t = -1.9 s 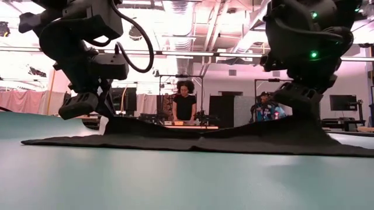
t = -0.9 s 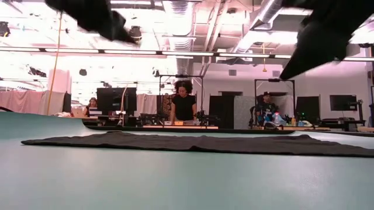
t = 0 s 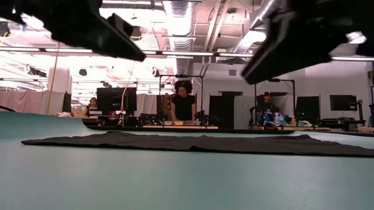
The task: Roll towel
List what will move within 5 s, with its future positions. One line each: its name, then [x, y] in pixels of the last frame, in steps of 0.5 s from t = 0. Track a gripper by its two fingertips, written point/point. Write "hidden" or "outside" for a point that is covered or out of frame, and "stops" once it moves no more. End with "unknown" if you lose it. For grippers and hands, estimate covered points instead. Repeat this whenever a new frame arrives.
black towel with white tag: [205, 143] [205, 143] [205, 143] [205, 143] [205, 143] [196, 142] [186, 141] [180, 140] [177, 140] [173, 140] [167, 129]
robot's left gripper: [143, 54]/[136, 51] [140, 53]/[136, 51] [142, 63]/[140, 62] [143, 69]/[142, 69] [143, 69]/[142, 69] [143, 71]/[142, 71] [135, 91]/[135, 92] [144, 82]/[147, 77] [169, 112]/[175, 109] [165, 134]/[172, 133] [161, 113]/[161, 113]
robot's right gripper: [243, 78]/[240, 73] [214, 110]/[206, 104] [211, 118]/[200, 111] [209, 136]/[196, 130] [212, 138]/[198, 133] [213, 146]/[203, 143] [198, 143]/[198, 142] [181, 134]/[181, 134] [179, 132]/[179, 132] [179, 132]/[179, 132] [179, 124]/[179, 123]

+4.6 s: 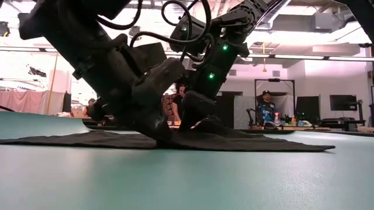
black towel with white tag: [172, 140] [166, 127] [159, 114] [155, 104] [155, 99] [164, 85] [164, 75] [183, 113] [193, 135] stops
robot's left gripper: [167, 137]/[170, 136] [154, 102]/[154, 102] [131, 78]/[131, 78] [136, 71]/[136, 71] [135, 60]/[135, 60] [137, 39]/[137, 39] [144, 13]/[144, 13] [133, 76]/[133, 76] [137, 92]/[137, 92] [135, 77]/[135, 77] [125, 75]/[125, 75]
robot's right gripper: [179, 132]/[179, 132] [179, 116]/[179, 116] [178, 74]/[178, 74] [182, 70]/[182, 69] [185, 65]/[185, 65] [191, 40]/[191, 40] [200, 24]/[201, 24] [207, 80]/[207, 80] [212, 112]/[214, 110] [186, 91]/[185, 90] [147, 117]/[149, 113]

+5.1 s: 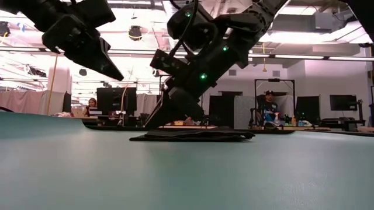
black towel with white tag: [193, 135] [192, 135] [193, 135] [189, 134] [176, 131] [167, 128] [165, 126] [164, 128] [165, 128] [170, 135] [165, 138]
robot's left gripper: [123, 77]/[123, 77] [122, 77]/[122, 77] [122, 77]/[122, 77] [123, 77]/[123, 77] [119, 81]/[119, 81] [109, 125]/[109, 125] [113, 143]/[113, 143] [113, 143]/[113, 143] [120, 137]/[120, 137] [117, 140]/[117, 140] [99, 96]/[99, 96]
robot's right gripper: [147, 123]/[148, 118] [148, 137]/[149, 132] [151, 137]/[152, 135] [149, 130]/[149, 130] [135, 106]/[135, 106] [133, 100]/[133, 100] [128, 95]/[129, 95] [122, 96]/[122, 96] [122, 98]/[122, 98] [125, 103]/[126, 103] [130, 107]/[130, 107]

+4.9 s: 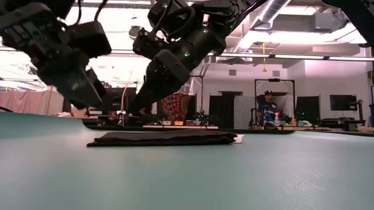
black towel with white tag: [165, 138] [165, 138] [165, 138] [165, 138] [167, 138] [171, 139] [171, 139] [172, 139] [173, 139] [173, 139] [176, 136]
robot's left gripper: [100, 102]/[100, 102] [121, 90]/[121, 90] [130, 102]/[130, 102] [130, 104]/[130, 104] [124, 80]/[124, 80] [128, 99]/[126, 100] [144, 113]/[137, 119] [131, 118]/[121, 124] [112, 126]/[99, 133] [119, 146]/[108, 158] [115, 152]/[113, 155]
robot's right gripper: [129, 107]/[130, 107] [143, 113]/[144, 110] [174, 114]/[172, 113] [174, 118]/[170, 118] [201, 143]/[192, 137] [214, 109]/[204, 105] [230, 130]/[219, 122] [228, 140]/[218, 132] [229, 142]/[219, 134] [229, 142]/[219, 134] [229, 160]/[226, 157]

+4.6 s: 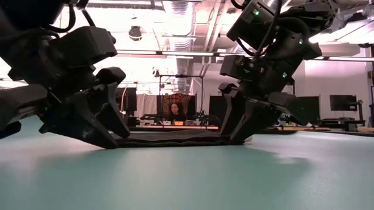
black towel with white tag: [174, 139] [176, 136] [179, 133] [181, 130] [179, 129] [177, 127] [175, 125] [171, 125] [170, 128] [169, 131] [169, 131]
robot's left gripper: [119, 146]/[108, 158] [115, 153]/[114, 154] [110, 137]/[110, 137] [119, 122]/[118, 122] [123, 127]/[123, 127] [131, 118]/[131, 118] [137, 118]/[137, 118] [134, 123]/[134, 123] [134, 127]/[134, 127] [134, 129]/[134, 129] [134, 130]/[134, 130]
robot's right gripper: [228, 141]/[219, 134] [229, 160]/[227, 158] [236, 141]/[235, 141] [229, 123]/[228, 123] [222, 116]/[222, 116] [219, 117]/[219, 117] [212, 116]/[212, 116] [201, 110]/[201, 110] [197, 119]/[198, 119] [199, 131]/[199, 131] [195, 110]/[197, 109]

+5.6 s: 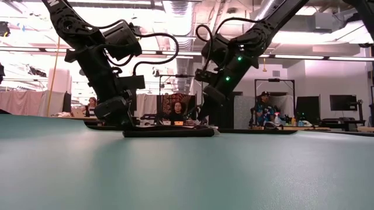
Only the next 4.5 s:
black towel with white tag: [169, 131] [168, 132] [171, 132] [172, 134] [172, 134] [172, 135] [174, 135] [180, 137] stops
robot's left gripper: [134, 130]/[134, 131] [134, 131]/[134, 131] [127, 136]/[127, 136] [132, 127]/[132, 128] [129, 113]/[127, 116] [131, 110]/[131, 111] [128, 143]/[128, 143] [117, 153]/[117, 153] stops
robot's right gripper: [196, 117]/[198, 116] [200, 129]/[202, 128] [213, 143]/[215, 142] [219, 149]/[222, 147] [217, 148]/[221, 146] [217, 148]/[220, 146] [214, 146]/[218, 144] [231, 118]/[233, 115] [233, 105]/[229, 101] [238, 145]/[226, 132]

